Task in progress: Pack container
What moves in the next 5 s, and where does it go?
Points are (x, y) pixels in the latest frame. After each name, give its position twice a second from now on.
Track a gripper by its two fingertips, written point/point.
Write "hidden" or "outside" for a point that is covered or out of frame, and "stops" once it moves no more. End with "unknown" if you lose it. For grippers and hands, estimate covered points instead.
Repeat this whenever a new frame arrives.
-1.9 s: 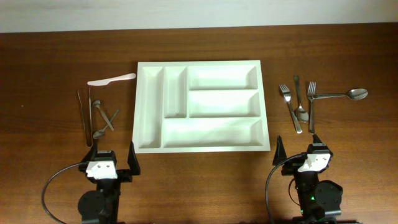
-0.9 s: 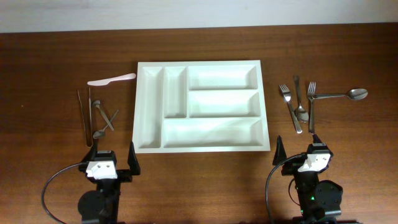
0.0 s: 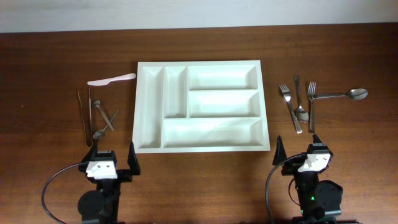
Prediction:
robot's right gripper: (280, 137)/(313, 136) (279, 137)/(312, 136) (281, 135)/(314, 134) (296, 130)/(334, 130) (300, 102)/(342, 103) (309, 85)/(346, 89) (293, 94)/(322, 97) (284, 92)/(307, 90) (278, 97)/(299, 94) (277, 99)/(296, 98) (279, 97)/(298, 97)

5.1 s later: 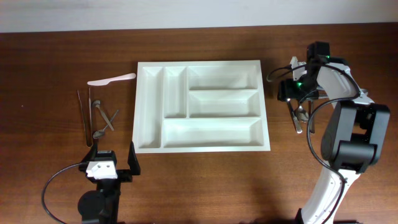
metal fork: (290, 107) (290, 107) (290, 106) (288, 106) (288, 87) (254, 85) (219, 82) (221, 83) stops
robot's right gripper: (279, 99)/(297, 98) (282, 101)/(292, 101) (286, 101)/(287, 101) (286, 102)/(287, 102) (291, 74)/(291, 74) (235, 70)/(235, 70) (214, 82)/(214, 82) (216, 84)/(222, 61) (254, 53)/(279, 42) (328, 53)/(352, 71) (329, 81)/(341, 100)

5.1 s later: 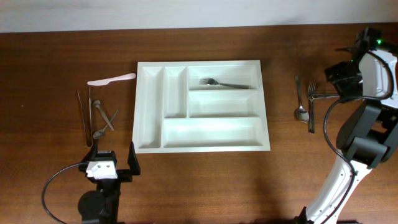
large metal spoon: (345, 95) (345, 95) (345, 95) (345, 95) (345, 97) (346, 86) (335, 43) (257, 56) (227, 86) (220, 101) (216, 111)
robot's right gripper: (330, 82)/(341, 101) (341, 80)/(348, 99) (344, 90)/(349, 107) (343, 94)/(346, 103) (343, 100)/(343, 100) (344, 89)/(344, 89) (337, 30)/(337, 30) (247, 59)/(247, 59) (223, 90)/(223, 90) (219, 102)/(218, 91) (220, 74)/(228, 62)

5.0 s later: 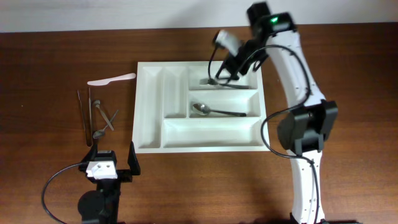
metal fork: hidden (312, 106) (312, 106) (312, 106) (312, 106) (312, 106) (312, 106) (314, 103) (321, 90) (284, 81) (241, 73)
robot's right gripper: (220, 74)/(228, 62) (281, 66)/(305, 68) (299, 93)/(320, 99) (309, 93)/(330, 100) (306, 103)/(327, 109) (306, 107)/(320, 111) (313, 106)/(313, 106) (313, 106)/(314, 106) (321, 90)/(322, 90) (291, 57)/(291, 57) (232, 75)/(232, 74)

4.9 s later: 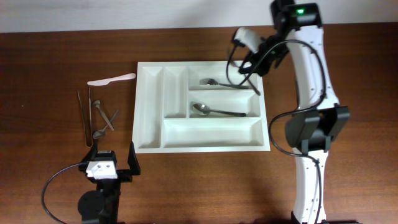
metal fork: (223, 84) (223, 84) (223, 84) (217, 87) stops
metal fork: (244, 75) (226, 66) (224, 72) (223, 80) (223, 83) stops
robot's right gripper: (239, 72)/(239, 72) (223, 65)/(223, 65) (220, 72)/(220, 72) (216, 68)/(222, 44) (252, 37)/(274, 28) (302, 53)/(327, 55) (295, 78)/(317, 80) (288, 99)/(308, 102) (297, 103)/(305, 104) (299, 102)/(303, 103) (300, 105)/(301, 105)

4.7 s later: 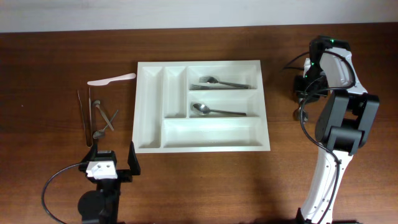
large metal spoon: (300, 102) (300, 101) (291, 97) (264, 85) (238, 77) (226, 99) (228, 106) (230, 103) stops
robot's right gripper: (299, 102)/(304, 103) (300, 105)/(300, 105) (302, 100)/(302, 100) (293, 68)/(293, 68) (234, 80)/(234, 80) (228, 104)/(228, 104) (227, 110)/(228, 99) (246, 48)/(264, 32) (308, 38)/(342, 40) (327, 39)/(360, 47) (327, 39)/(359, 47)

